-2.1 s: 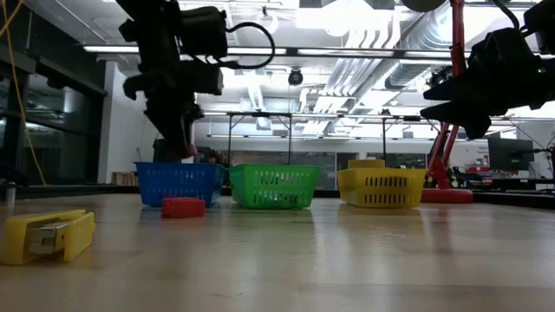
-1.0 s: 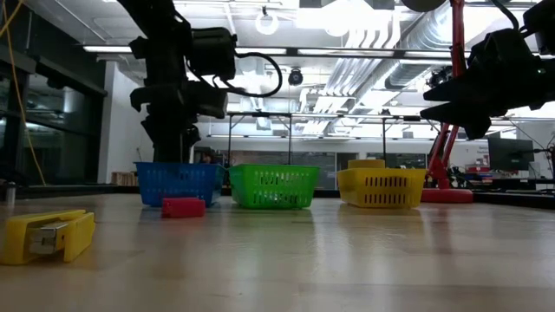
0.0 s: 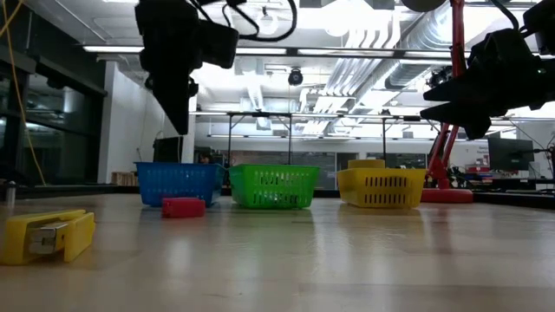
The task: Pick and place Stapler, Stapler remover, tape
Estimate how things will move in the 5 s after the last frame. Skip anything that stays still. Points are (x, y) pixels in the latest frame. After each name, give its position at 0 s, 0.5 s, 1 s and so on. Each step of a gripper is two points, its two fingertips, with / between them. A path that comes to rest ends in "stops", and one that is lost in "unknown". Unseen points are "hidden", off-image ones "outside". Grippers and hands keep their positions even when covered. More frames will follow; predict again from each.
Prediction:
small red stapler: (183, 207) (183, 207) (183, 207) (181, 207) (176, 206) (173, 206) (156, 153) (174, 139) (177, 164) (175, 188) (175, 195)
robot's left gripper: (182, 130)/(181, 120) (187, 133)/(194, 122) (185, 172)/(191, 165) (181, 195)/(187, 192) (181, 210)/(185, 212) (174, 212)/(174, 214) (159, 165)/(158, 164) (184, 136)/(186, 135) (187, 158)/(189, 159) (184, 183)/(184, 185) (184, 189)/(184, 191)

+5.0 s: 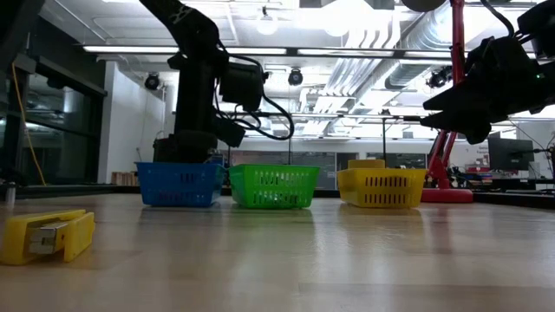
yellow stapler: (49, 236) (49, 236) (49, 236) (49, 236) (49, 236) (49, 236) (49, 236) (49, 236) (49, 236) (53, 236) (60, 237)
robot's left gripper: (184, 189)/(184, 191) (177, 176)/(177, 178) (182, 145)/(173, 139) (185, 105)/(150, 96) (162, 71)/(112, 71) (126, 80)/(57, 86) (108, 127)/(29, 138) (120, 180)/(9, 199) (119, 204)/(11, 223) (104, 207)/(24, 221) (83, 210)/(41, 217)

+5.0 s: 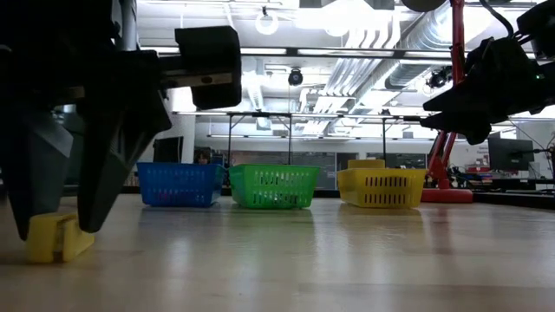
yellow stapler: (60, 237) (65, 194) (88, 154) (168, 133) (195, 148) (197, 164) (198, 180) (199, 191) hidden hidden hidden
robot's left gripper: (83, 210)/(41, 217) (76, 207)/(43, 209) (104, 131)/(83, 129) (177, 127)/(171, 128) (198, 141)/(198, 142) (196, 155)/(198, 155) (202, 175)/(205, 175) (197, 185)/(203, 186) (193, 180)/(203, 181) (210, 140)/(216, 137) (245, 85)/(243, 80)

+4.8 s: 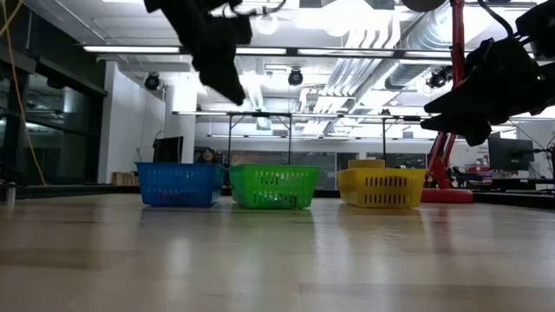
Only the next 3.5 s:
robot's left gripper: (237, 104)/(240, 99) (243, 63)/(238, 58) (186, 84)/(179, 80) (151, 93)/(145, 90) (148, 83)/(141, 85) (148, 78)/(140, 83) (55, 19)/(6, 17) (60, 19)/(12, 17)

